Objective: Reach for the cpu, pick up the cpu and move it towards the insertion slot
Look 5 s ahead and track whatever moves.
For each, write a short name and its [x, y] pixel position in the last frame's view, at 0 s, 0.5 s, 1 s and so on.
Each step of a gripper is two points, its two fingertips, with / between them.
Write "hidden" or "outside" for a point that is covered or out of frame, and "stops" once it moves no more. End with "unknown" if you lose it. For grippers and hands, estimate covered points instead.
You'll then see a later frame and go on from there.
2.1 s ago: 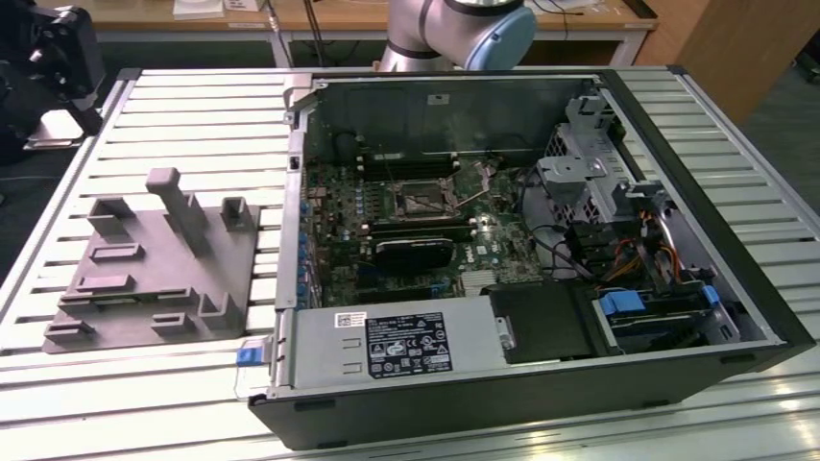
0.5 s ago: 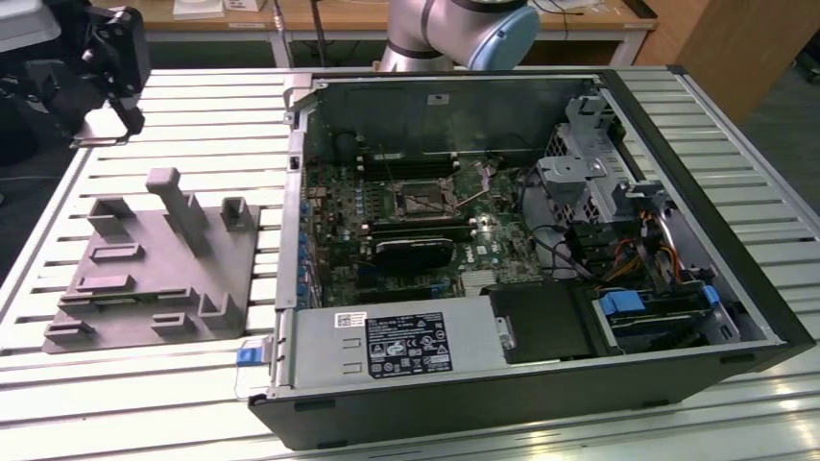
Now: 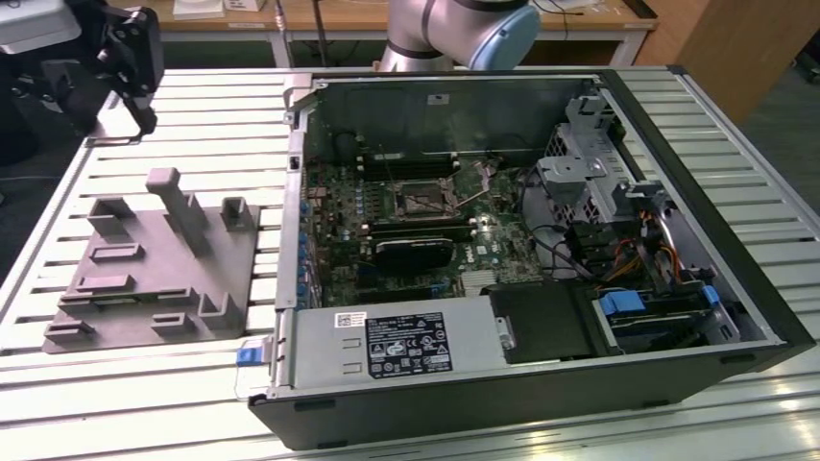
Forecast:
silver square CPU: [117, 125] [130, 125] [145, 124] [160, 123] [178, 123] [198, 122] [219, 122] [244, 123] [270, 124] [295, 125] [320, 127]
gripper: [158, 143]/[108, 146] [171, 143]/[121, 145] [184, 142]/[135, 144] [201, 141]/[151, 144] [217, 141]/[168, 143] [235, 140]/[187, 142] [257, 139]/[209, 141] [281, 138]/[233, 140] [305, 137]/[258, 139] [328, 138]/[282, 140] [350, 142]/[305, 144]

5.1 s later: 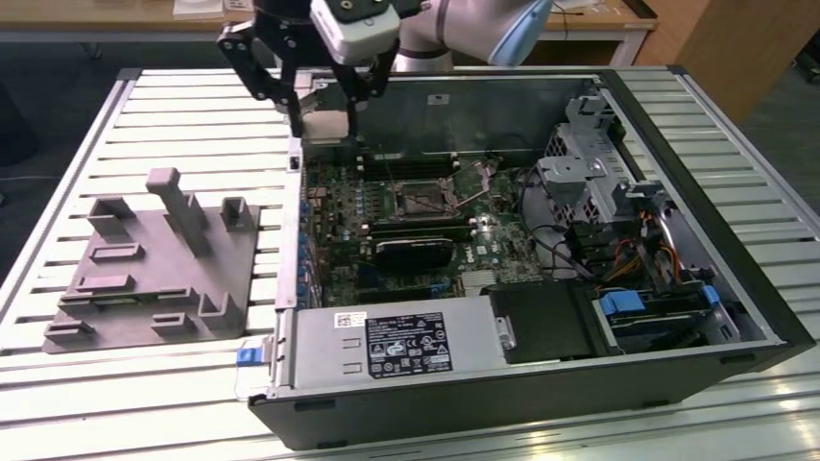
silver square CPU: [325, 127] [349, 131] [372, 134] [396, 138] [416, 141] [431, 144] [441, 147] stops
gripper: [354, 142]/[309, 144] [376, 146]/[332, 148] [398, 149]/[355, 151] [418, 152]/[376, 153] [437, 154]/[396, 156] [451, 156]/[411, 157] [462, 158]/[422, 159] stops

